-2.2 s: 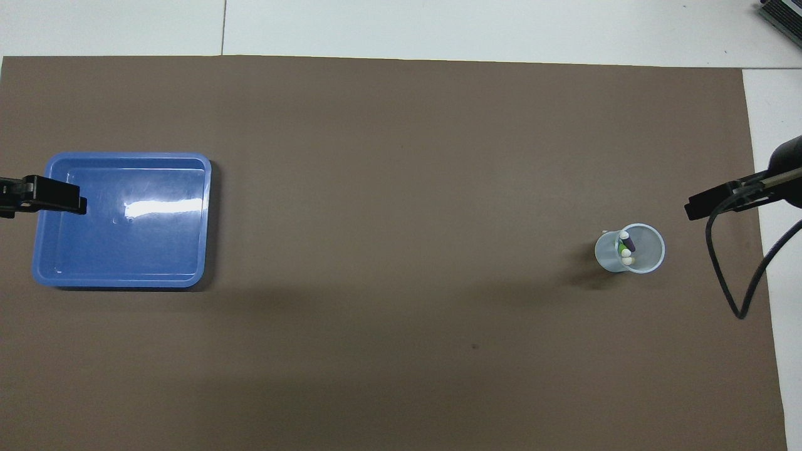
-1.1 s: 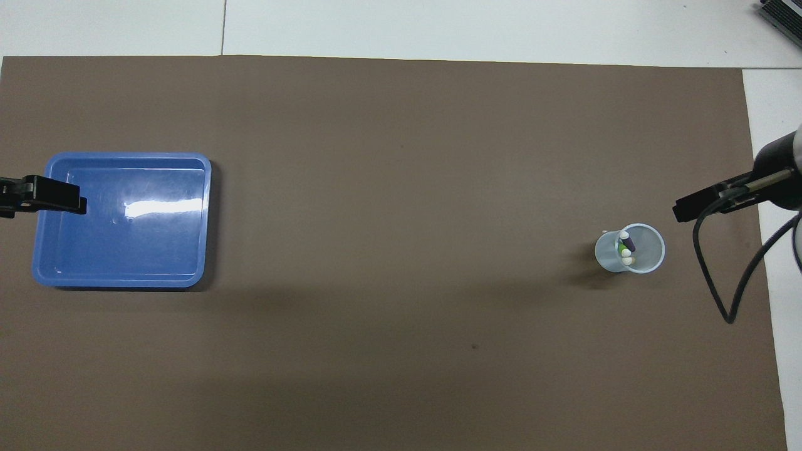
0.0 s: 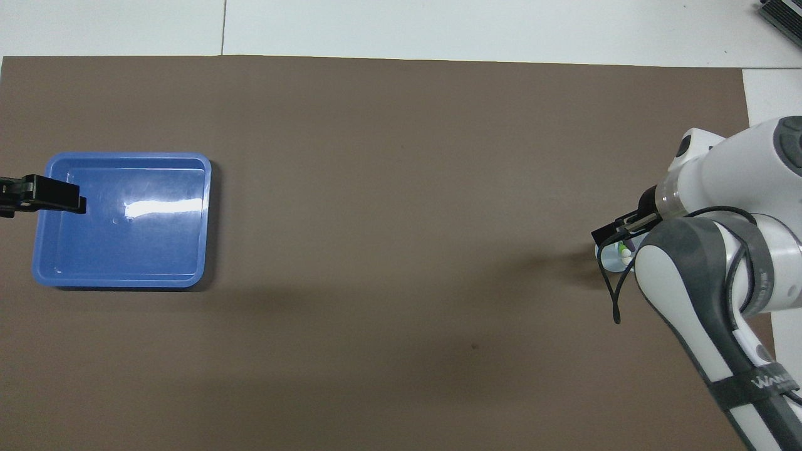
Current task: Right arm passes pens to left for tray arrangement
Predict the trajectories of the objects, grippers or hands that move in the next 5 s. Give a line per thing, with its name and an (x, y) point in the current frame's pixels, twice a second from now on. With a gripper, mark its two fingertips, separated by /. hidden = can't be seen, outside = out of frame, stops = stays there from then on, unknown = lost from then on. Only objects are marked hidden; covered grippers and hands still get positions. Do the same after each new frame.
yellow pen: (622, 256) (622, 256) hidden hidden hidden hidden hidden hidden hidden (636, 227) (587, 232)
robot's left gripper: (78, 205)/(10, 208) (79, 204)/(11, 208) (70, 202)/(6, 213) (124, 222)/(71, 242) (174, 228)/(140, 265) (207, 237)/(187, 286) (248, 229)/(238, 283) (266, 255)/(254, 303) (271, 275)/(255, 324) (263, 263)/(255, 316) (250, 235)/(255, 292)
robot's right gripper: (646, 218)/(599, 237) (643, 238)/(607, 250) (633, 250)/(600, 259) (629, 253)/(609, 258) (631, 252)/(612, 260) (637, 251)/(619, 261) (636, 255)/(618, 265) (640, 255)/(630, 262) (651, 233)/(644, 239) (676, 205)/(668, 213) (619, 222)/(611, 227)

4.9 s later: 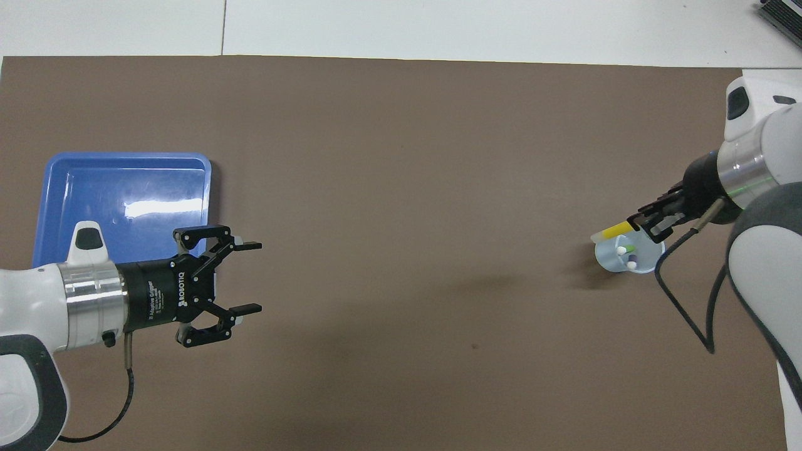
yellow pen: (619, 229) (510, 238) (399, 245) (344, 258) (343, 258) (342, 260) (342, 263) (341, 267) (331, 276) (264, 295) (185, 309)
robot's left gripper: (255, 244)/(256, 301) (252, 229)/(260, 288) (285, 233)/(295, 291) (308, 228)/(323, 285) (325, 227)/(343, 284) (340, 237)/(353, 277) (346, 249)/(349, 261) (348, 254)/(351, 266) (340, 265)/(341, 276) (279, 288)/(274, 297) (196, 307)/(187, 312)
robot's right gripper: (641, 216)/(633, 224) (539, 228)/(530, 229) (422, 247)/(412, 243) (367, 262)/(358, 256) (369, 261)/(360, 255) (368, 261)/(359, 255) (369, 262)/(360, 256) (372, 265)/(358, 256) (425, 280)/(371, 259) (556, 260)/(501, 275) (620, 221)/(587, 265)

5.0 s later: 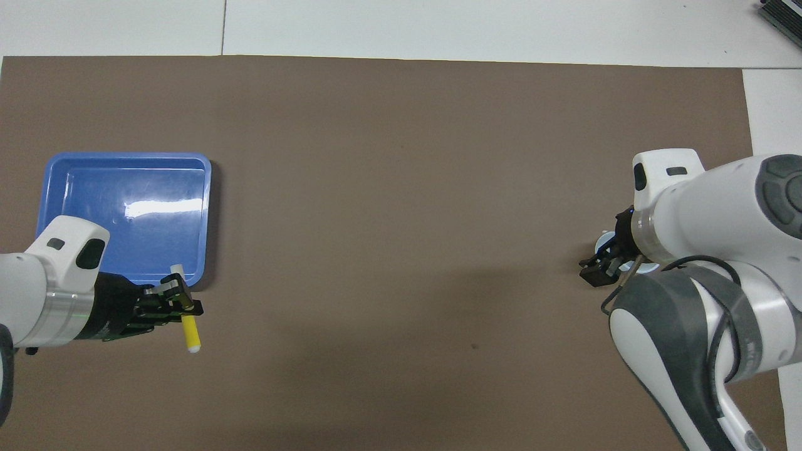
yellow pen: (186, 309) (126, 309) (134, 308) (145, 285) (154, 266) (164, 255) (171, 245) (175, 239) stops
purple pen: hidden hidden hidden hidden hidden hidden hidden hidden hidden (626, 233) (556, 237)
robot's left gripper: (196, 307)/(187, 312) (137, 310)/(127, 312) (144, 309)/(134, 311) (154, 285)/(144, 287) (160, 268)/(151, 269) (173, 257)/(164, 258) (178, 244)/(170, 245) (182, 238)/(174, 239) (191, 238)/(168, 241) (194, 232)/(151, 238) (188, 216)/(142, 225)
robot's right gripper: (620, 221)/(587, 265) (638, 230)/(613, 266) (633, 242)/(612, 264) (629, 241)/(610, 258) (625, 242)/(606, 259) (634, 248)/(618, 261) (636, 246)/(619, 259) (635, 244)/(628, 250) (640, 234)/(633, 240) (645, 218)/(637, 226) (575, 227)/(566, 231)

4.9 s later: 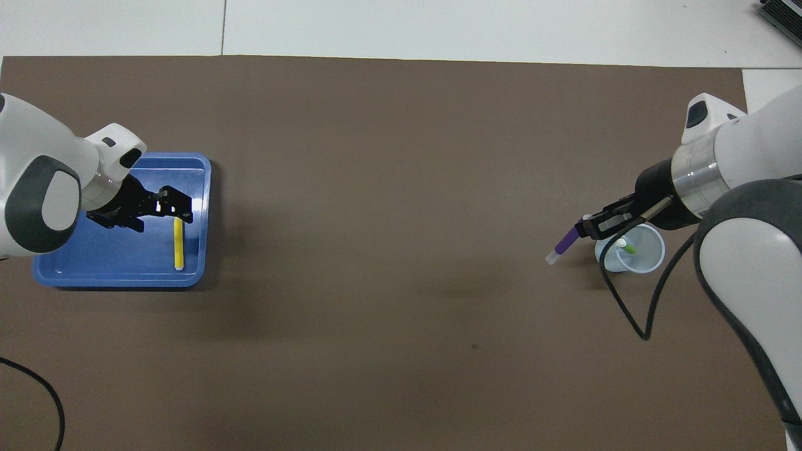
purple pen: (570, 238) (474, 233) (374, 233) (324, 235) (302, 249) (302, 254) stops
robot's left gripper: (188, 217)/(143, 225) (200, 211)/(155, 235) (198, 188)/(167, 238) (207, 151)/(205, 214) (241, 158)/(250, 219) (290, 192)/(303, 251) (273, 194)/(288, 254) (255, 197)/(271, 258) (267, 212)/(285, 272) (287, 224)/(304, 282) (300, 239)/(307, 266)
robot's right gripper: (588, 226)/(579, 231) (494, 224)/(484, 223) (403, 231)/(394, 225) (356, 239)/(348, 231) (330, 253)/(323, 246) stops

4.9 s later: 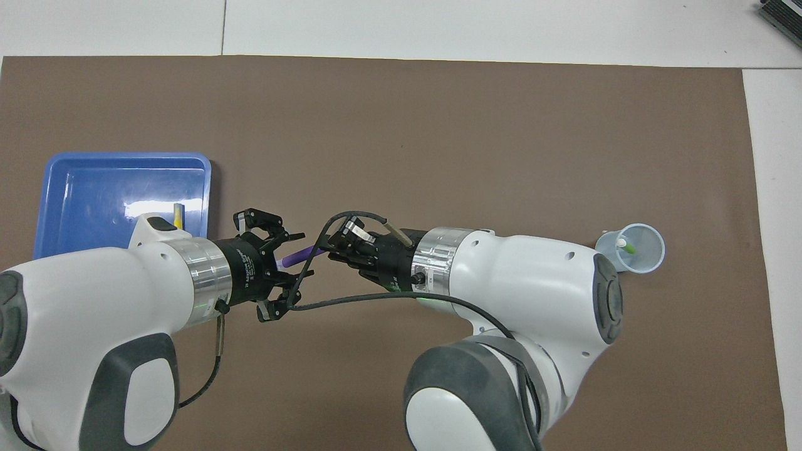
purple pen: (299, 257) (304, 258) (306, 262) (262, 281) (180, 301) (119, 306) (108, 290) (122, 271) (132, 250) (135, 241) (137, 239)
robot's left gripper: (298, 234)/(307, 271) (300, 245)/(303, 256) (303, 253)/(305, 264) (265, 268)/(262, 279) (190, 293)/(182, 300) (122, 302)/(112, 304) (119, 284)/(109, 285) (132, 265)/(123, 266) (140, 243)/(131, 244) (143, 235)/(134, 236) (147, 232)/(130, 234)
robot's right gripper: (332, 252)/(325, 245) (331, 254)/(323, 246) (340, 261)/(317, 237) (401, 269)/(355, 247) (515, 252)/(468, 268) (595, 215)/(565, 257) (633, 199)/(618, 250) (633, 216)/(624, 264) (630, 228)/(617, 266) (625, 234)/(615, 262) (626, 237)/(617, 261)

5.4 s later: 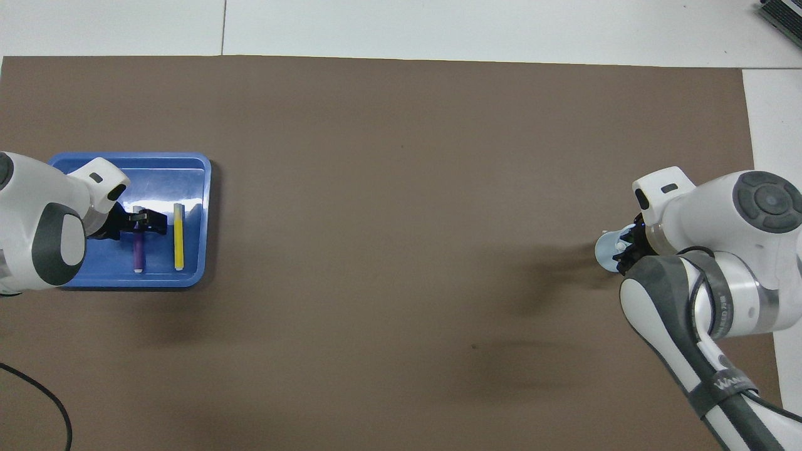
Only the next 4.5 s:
green pen: hidden hidden hidden (580, 264) (527, 267) (443, 251) (357, 239) (296, 243) (284, 239) (282, 235)
robot's left gripper: (161, 228)/(119, 233) (168, 214)/(123, 224) (155, 200)/(108, 213) (157, 198)/(110, 219) (168, 201)/(119, 228) (177, 192)/(146, 247) (185, 188)/(177, 255) (226, 194)/(230, 257) (246, 197)/(263, 258) (269, 210)/(279, 245)
robot's right gripper: (626, 240)/(619, 258) (624, 240)/(621, 249) (631, 198)/(628, 209) (609, 224)/(604, 234) (543, 247)/(534, 251) (474, 232)/(466, 227) (384, 228)/(375, 221) (331, 236)/(323, 227) (318, 233)/(311, 224) (318, 233)/(310, 224)

